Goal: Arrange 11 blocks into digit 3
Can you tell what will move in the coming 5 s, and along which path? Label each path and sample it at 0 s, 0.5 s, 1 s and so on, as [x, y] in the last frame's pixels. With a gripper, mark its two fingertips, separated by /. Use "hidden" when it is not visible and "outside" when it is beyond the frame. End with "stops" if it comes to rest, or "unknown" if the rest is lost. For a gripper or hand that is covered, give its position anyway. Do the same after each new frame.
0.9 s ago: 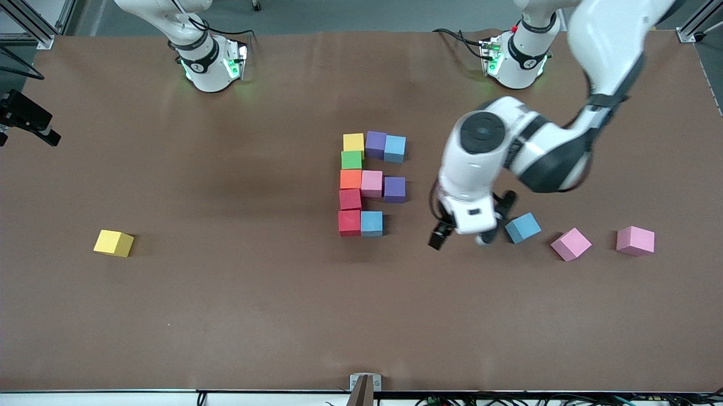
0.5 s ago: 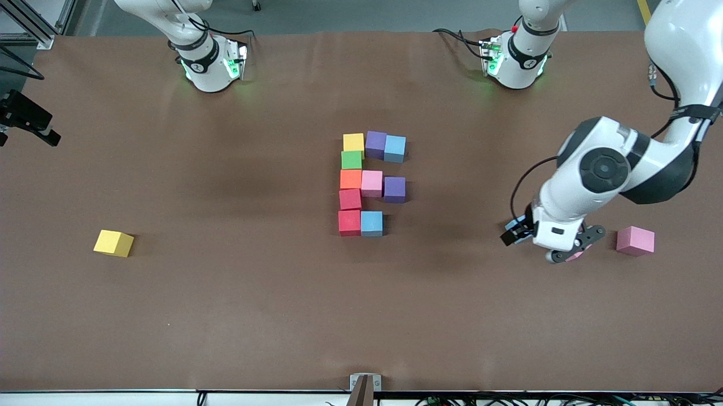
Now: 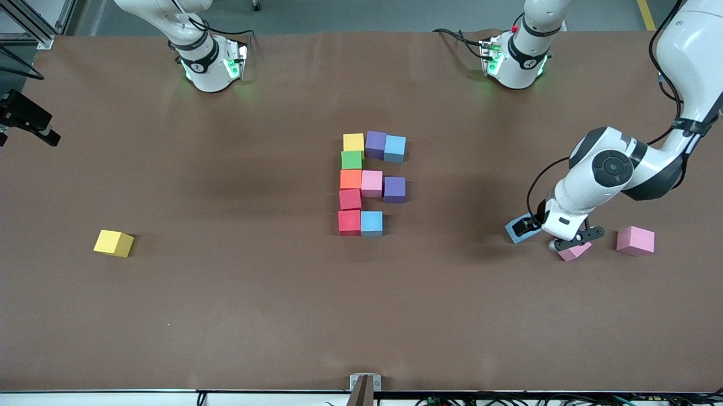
light blue block: [523, 228] [523, 228] [499, 229] [463, 231] [427, 233] [408, 234] [400, 228] [394, 223] stops
robot's left gripper: [519, 233]/[548, 224] [518, 232]/[543, 222] [513, 234]/[534, 225] [482, 243]/[496, 233] [425, 240]/[434, 225] [406, 239]/[412, 223] [402, 234]/[402, 217] [397, 229]/[395, 213] stops

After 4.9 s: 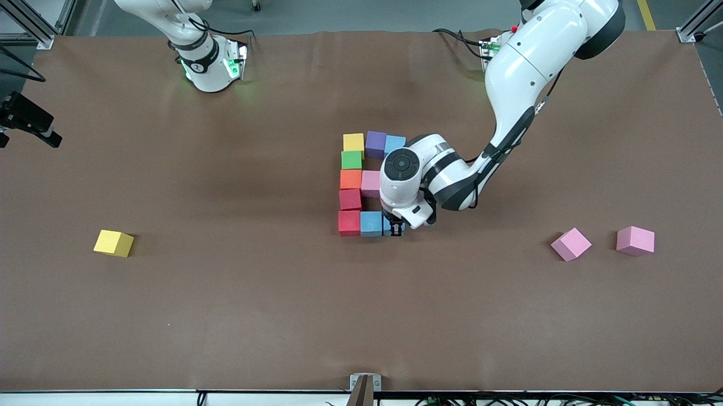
robot's left gripper: [395, 231]/[395, 214] [394, 232]/[394, 215] [394, 236]/[394, 214] [396, 243]/[393, 213] [436, 239]/[435, 204] [499, 241]/[510, 206] [521, 230]/[549, 203] [574, 213]/[615, 199] [629, 160]/[676, 156] [605, 118]/[653, 118] [606, 127]/[654, 126]

